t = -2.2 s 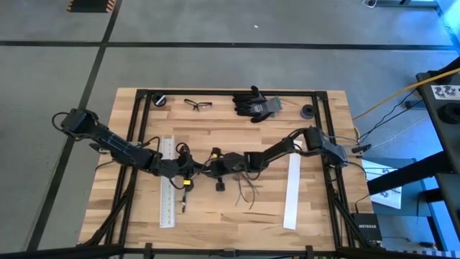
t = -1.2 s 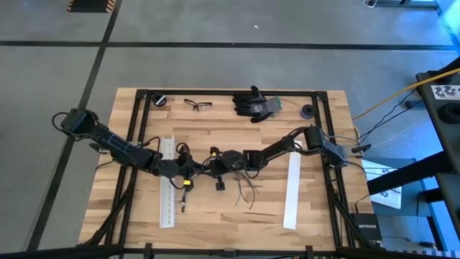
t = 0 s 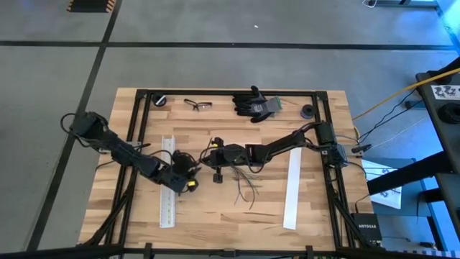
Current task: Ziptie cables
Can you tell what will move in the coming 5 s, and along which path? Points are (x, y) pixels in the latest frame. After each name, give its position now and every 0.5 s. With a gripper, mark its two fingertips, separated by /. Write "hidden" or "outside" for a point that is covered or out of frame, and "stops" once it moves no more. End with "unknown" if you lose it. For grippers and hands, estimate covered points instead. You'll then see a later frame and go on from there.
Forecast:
bundle of thin cables: (219, 173) (219, 172) (219, 172) (218, 171) (220, 168) (224, 163) (224, 167) stops
black zip tie: (208, 150) (209, 151) (209, 152) (209, 150) (208, 142) (207, 135) (210, 150) (211, 151) (213, 153) (213, 153) (212, 146)
robot's left gripper: (200, 165)/(202, 167) (196, 160)/(198, 163) (197, 156)/(200, 160) (200, 154)/(202, 157) (200, 161)/(200, 161) (197, 168)/(197, 168) (203, 162)/(205, 168) (205, 160)/(207, 166) (208, 161)/(208, 161) (208, 160)/(208, 160) (210, 156)/(210, 156)
robot's right gripper: (200, 161)/(200, 161) (200, 161)/(200, 161) (200, 162)/(200, 162) (199, 162)/(199, 162) (202, 153)/(202, 153) (206, 147)/(206, 147) (206, 158)/(206, 158) (204, 162)/(204, 162) (204, 164)/(204, 164) (226, 154)/(227, 148) (207, 163)/(208, 156)

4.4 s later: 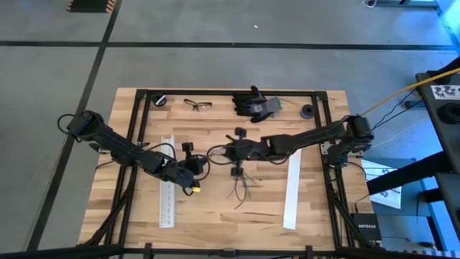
black zip tie: (213, 154) (212, 148) (212, 142) (213, 142) (213, 144) (211, 146) (207, 148) (203, 147) (198, 148) stops
robot's left gripper: (208, 160)/(208, 160) (210, 157)/(210, 157) (211, 152)/(211, 152) (212, 151)/(212, 151) (212, 152)/(212, 152) (212, 151)/(212, 151) (211, 148)/(211, 148) (197, 133)/(197, 133) (184, 125)/(187, 131) (193, 153)/(196, 159) (206, 157)/(209, 162)
robot's right gripper: (222, 154)/(222, 150) (211, 162)/(212, 156) (206, 155)/(207, 151) (206, 155)/(207, 154) (207, 156)/(208, 153) (205, 154)/(208, 149) (205, 155)/(205, 155) (205, 160)/(205, 160) stops

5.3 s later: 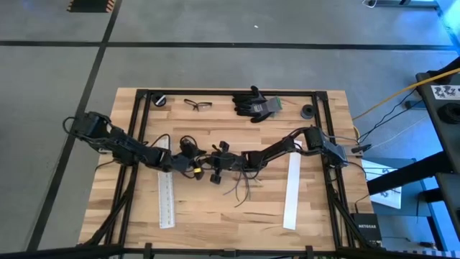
bundle of thin cables: (221, 171) (221, 171) (221, 170) (222, 170) (223, 169) (224, 168) (224, 168) (224, 168) (224, 168) (229, 168) (241, 162)
black zip tie: (198, 151) (200, 152) (199, 152) (195, 152) (194, 143) (194, 139) (194, 139) (194, 139) (194, 139) (196, 144) (211, 136)
white slotted cable duct: (166, 183) (166, 183) (166, 183) (166, 183) (166, 183) (166, 183) (166, 183) (167, 182) (166, 183) (164, 182) (177, 178)
robot's left gripper: (207, 152)/(210, 157) (208, 154)/(208, 154) (190, 135)/(190, 135) (186, 134)/(188, 140) (175, 140)/(178, 148) (188, 160)/(190, 167) (174, 160)/(179, 166) (172, 162)/(177, 166) (174, 165)/(179, 168) (180, 167)/(182, 170) (191, 175)/(191, 175)
robot's right gripper: (204, 161)/(204, 161) (204, 160)/(205, 160) (207, 161)/(207, 161) (207, 162)/(209, 155) (223, 164)/(223, 154) (217, 163)/(216, 154) (225, 159)/(224, 150) (223, 160)/(223, 151) (208, 164)/(207, 155) (210, 163)/(209, 162) (233, 151)/(233, 151)

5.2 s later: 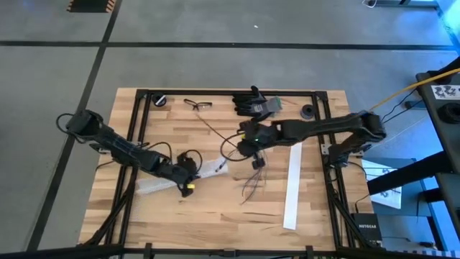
bundle of thin cables: (246, 160) (245, 159) (240, 162) (234, 166) (229, 170) (217, 176) (213, 178) stops
black zip tie: (217, 132) (216, 130) (209, 135) (201, 141) (193, 146) (175, 155) (169, 157) (169, 158) (170, 157) (171, 156) (177, 165)
robot's left gripper: (200, 177)/(200, 177) (207, 178)/(207, 183) (200, 164)/(201, 171) (201, 162)/(202, 168) (183, 172)/(183, 172) (161, 181)/(161, 182) (150, 183)/(150, 183) (149, 182)/(149, 183) (146, 178)/(148, 185) (168, 166)/(171, 172) (180, 149)/(182, 155)
robot's right gripper: (237, 149)/(237, 149) (238, 150)/(238, 149) (226, 151)/(226, 151) (221, 151)/(221, 151) (214, 165)/(214, 165) (193, 178)/(193, 178) (185, 181)/(185, 181) (184, 180)/(184, 179) (184, 183)/(183, 175) (192, 176)/(190, 167) (204, 172)/(203, 166)

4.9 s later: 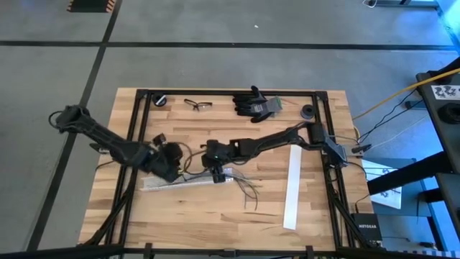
bundle of thin cables: (212, 178) (213, 189) (213, 189) (213, 189) (213, 189) (213, 189) (221, 188) (234, 193) stops
black zip tie: (176, 163) (180, 181) (180, 185) (180, 186) (180, 187) (180, 187) (189, 189) (201, 194) stops
white slotted cable duct: (187, 180) (187, 187) (187, 187) (187, 187) (187, 187) (187, 188) (202, 189) (213, 194) stops
robot's left gripper: (179, 149)/(182, 155) (178, 161)/(180, 167) (172, 174)/(173, 180) (168, 182)/(170, 188) (167, 185)/(168, 191) (169, 183)/(170, 189) (186, 186)/(186, 193) (196, 194)/(196, 200) (196, 193)/(196, 200) (196, 193)/(196, 200) (187, 197)/(186, 204)
robot's right gripper: (204, 170)/(203, 163) (204, 173)/(203, 167) (204, 172)/(203, 166) (205, 172)/(204, 166) (204, 172)/(203, 166) (186, 186)/(186, 180) (203, 187)/(203, 186) (199, 196)/(199, 196) (198, 194)/(198, 194) (199, 198)/(199, 198) (199, 199)/(199, 199)

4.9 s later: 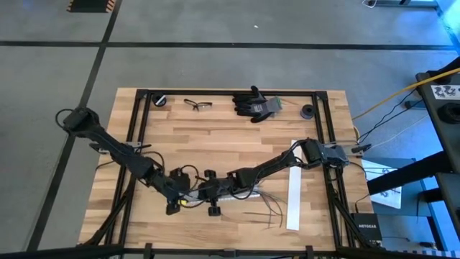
bundle of thin cables: (234, 194) (234, 194) (234, 194) (234, 194) (237, 191) (237, 191) (237, 191) (237, 191) (236, 186) stops
robot's left gripper: (188, 195)/(188, 202) (188, 189)/(187, 195) (187, 178)/(185, 185) (194, 190)/(194, 197) (176, 187)/(177, 193) stops
robot's right gripper: (199, 199)/(199, 199) (199, 199)/(199, 199) (199, 198)/(199, 198) (200, 198)/(200, 198) (204, 192)/(204, 192) (210, 183)/(210, 183) (209, 194)/(209, 194) (210, 197)/(210, 197) (205, 196)/(205, 196) (209, 189)/(209, 189) (207, 184)/(207, 184)

